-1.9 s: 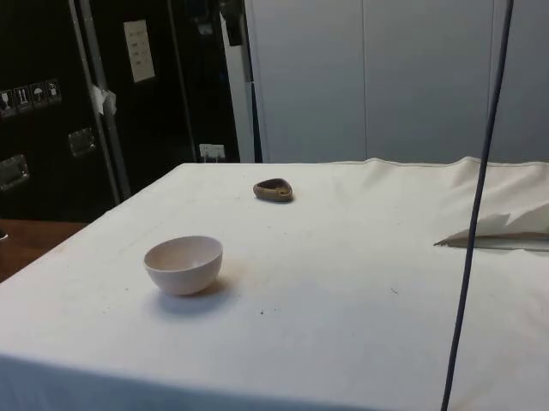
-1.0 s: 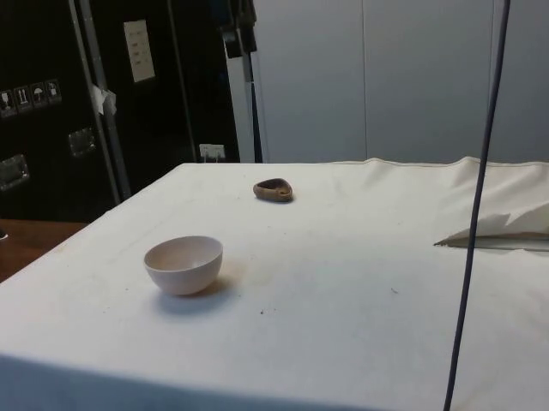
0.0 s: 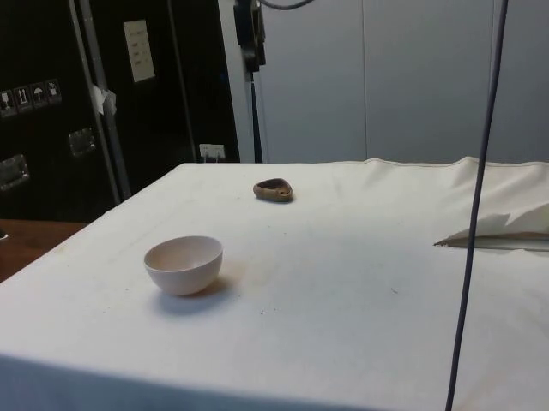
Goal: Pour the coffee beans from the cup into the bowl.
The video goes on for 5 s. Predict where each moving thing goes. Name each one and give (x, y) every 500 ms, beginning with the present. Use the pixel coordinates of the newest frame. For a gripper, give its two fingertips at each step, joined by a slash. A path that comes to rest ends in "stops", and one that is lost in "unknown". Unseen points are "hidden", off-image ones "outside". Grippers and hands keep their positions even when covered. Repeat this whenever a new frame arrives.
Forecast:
robot gripper: (253, 71)/(261, 64) (254, 99)/(256, 90) (256, 123)/(254, 113) (262, 136)/(255, 125) (270, 143)/(258, 131) (274, 151)/(260, 137) (272, 161)/(257, 147) (271, 169)/(255, 158) (271, 175)/(255, 166) (273, 180)/(256, 170) (271, 183)/(255, 175)

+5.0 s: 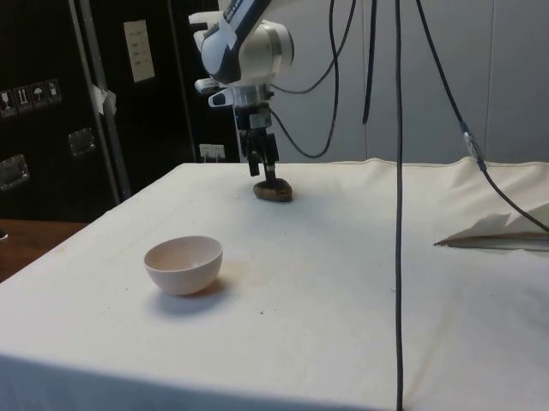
small brown cup: (273, 190) (273, 190) (273, 190) (273, 190) (271, 190) (269, 189) (261, 177) (252, 166) (245, 159) (243, 152) (247, 145)
robot gripper: (271, 183)/(255, 175) (272, 185)/(255, 177) (272, 186)/(255, 178) (271, 185)/(257, 180) (268, 185)/(258, 181) (265, 184)/(260, 182) (258, 171)/(253, 170) (251, 162)/(247, 159) (245, 154)/(242, 151) (242, 148)/(240, 145) (247, 141)/(245, 138)

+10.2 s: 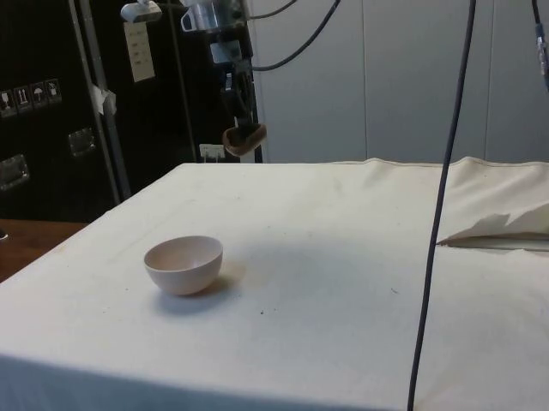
small brown cup: (244, 140) (241, 142) (232, 141) (224, 141) (218, 144) (211, 149) (204, 157) (196, 166) (189, 175) (185, 177) (184, 172)
robot gripper: (246, 136)/(247, 132) (243, 138)/(244, 134) (235, 135)/(237, 131) (227, 135)/(229, 130) (222, 136)/(224, 132) (216, 140)/(217, 136) (208, 147)/(210, 142) (200, 155)/(202, 150) (192, 164)/(194, 158) (187, 165)/(189, 159) (185, 161)/(186, 155)

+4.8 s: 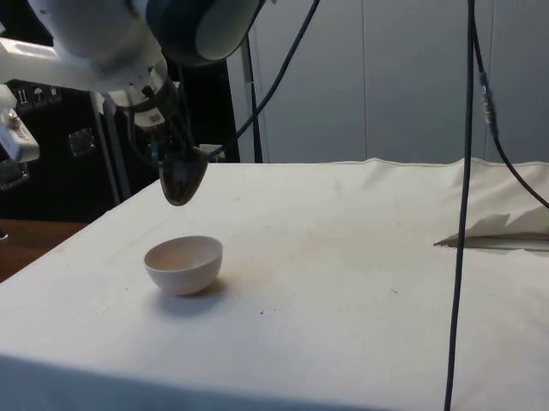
small brown cup: (184, 176) (184, 167) (179, 161) (174, 161) (169, 164) (167, 170) (170, 173) (173, 178) hidden hidden hidden
robot gripper: (185, 164)/(187, 158) (185, 156)/(186, 150) (179, 151)/(180, 145) (174, 150)/(175, 144) (168, 152)/(169, 146) (166, 158)/(167, 152) (169, 162)/(170, 156) (173, 166)/(174, 160) (177, 170)/(178, 164) (182, 172)/(183, 166) (189, 175)/(190, 169)

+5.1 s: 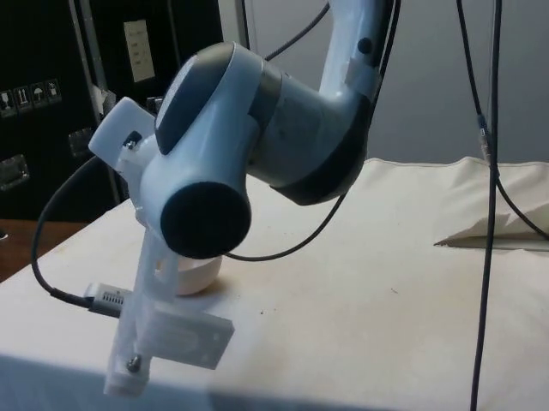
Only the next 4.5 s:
robot gripper: (190, 176)/(191, 170) (193, 173)/(194, 167) (195, 171)/(196, 165) (194, 165)/(195, 159) (194, 157)/(194, 151) (197, 150)/(197, 145) (199, 146)/(200, 140) (202, 144)/(203, 138) (204, 148)/(205, 142) (206, 144)/(207, 138)

